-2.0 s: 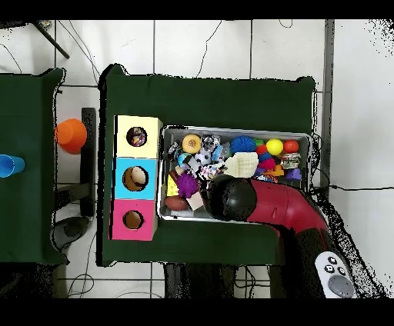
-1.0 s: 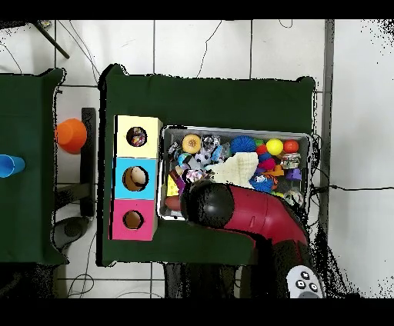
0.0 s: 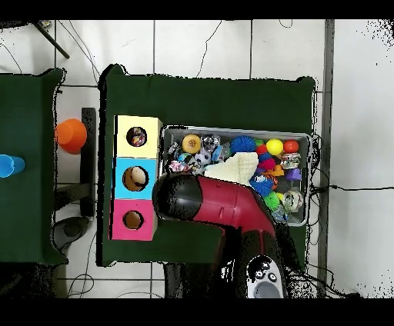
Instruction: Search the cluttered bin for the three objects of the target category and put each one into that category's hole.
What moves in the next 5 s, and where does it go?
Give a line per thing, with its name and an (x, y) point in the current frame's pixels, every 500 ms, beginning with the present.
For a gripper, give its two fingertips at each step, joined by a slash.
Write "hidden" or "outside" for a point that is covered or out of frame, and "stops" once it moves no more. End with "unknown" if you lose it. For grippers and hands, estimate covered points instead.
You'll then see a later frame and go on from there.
multicolored patterned cloth toy: (182, 169) (176, 161) (168, 152) (157, 145) (148, 142) (140, 141) (136, 140) (137, 136) (139, 133) stops
gripper: (191, 183)/(191, 183) (185, 177)/(185, 177) (177, 168)/(177, 168) (170, 159)/(170, 159) (164, 157)/(164, 157) (156, 157)/(156, 157) (149, 157)/(149, 157) (148, 152)/(148, 152) (148, 146)/(148, 146) (148, 143)/(148, 143) (149, 141)/(149, 141)

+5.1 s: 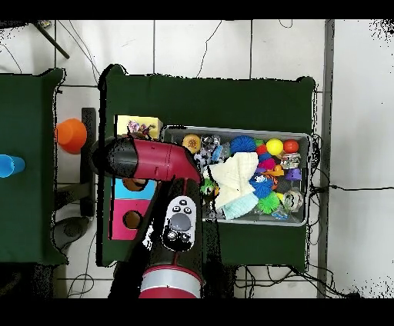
multicolored patterned cloth toy: (140, 130) (134, 131) (130, 132) (131, 132) (131, 132) (131, 132) (130, 131) (127, 128) (124, 124) (126, 124) (131, 125)
gripper: (148, 140)/(148, 140) (141, 143)/(141, 143) (137, 142)/(137, 142) (139, 143)/(139, 143) (139, 143)/(139, 143) (139, 143)/(139, 143) (139, 142)/(139, 142) (135, 140)/(135, 140) (133, 137)/(133, 137) (135, 137)/(135, 137) (139, 138)/(139, 138)

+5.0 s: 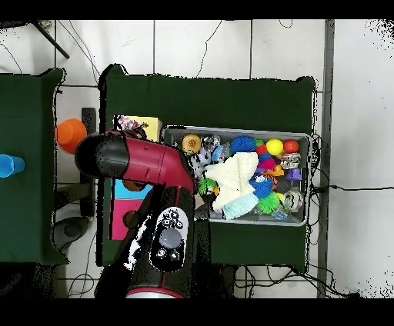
multicolored patterned cloth toy: (131, 125) (132, 127) (133, 129) (136, 129) stops
gripper: (139, 138)/(139, 138) (140, 141)/(140, 141) (141, 142)/(141, 142) (144, 141)/(144, 141) (144, 140)/(144, 140) (145, 139)/(145, 139) stops

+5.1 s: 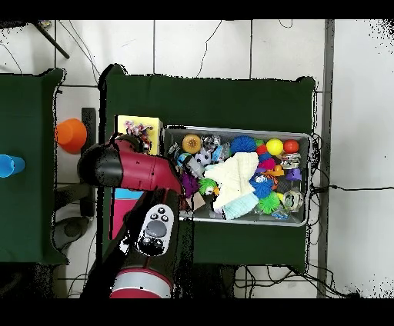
shiny silver ball: (293, 201) (293, 201) (293, 201) (293, 201) (288, 186) stops
gripper: (137, 135)/(147, 138) (144, 141)/(144, 141) (146, 141)/(146, 141) (145, 140)/(147, 140) (136, 140)/(148, 143) (137, 141)/(149, 144) (137, 142)/(149, 145) (138, 147)/(150, 150) (136, 148)/(148, 152) (143, 150)/(143, 150) (149, 152)/(149, 152)

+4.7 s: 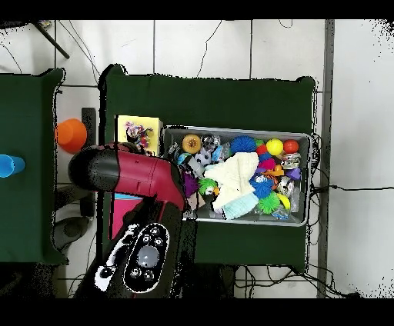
gripper: (145, 150)/(145, 150) (150, 150)/(150, 150) (149, 141)/(149, 141) (148, 134)/(148, 134) (148, 134)/(148, 134) (151, 132)/(151, 132) (153, 129)/(153, 129) (153, 129)/(153, 129) (150, 127)/(150, 127) (148, 125)/(148, 125) (146, 125)/(146, 125)

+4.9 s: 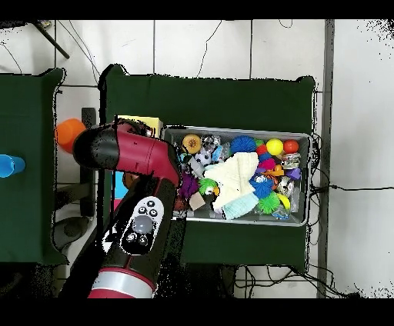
gripper: (146, 125)/(146, 125) (145, 125)/(145, 125) (144, 125)/(144, 125) (144, 127)/(144, 127) (145, 130)/(145, 130) (148, 137)/(148, 137) (147, 138)/(147, 138) stops

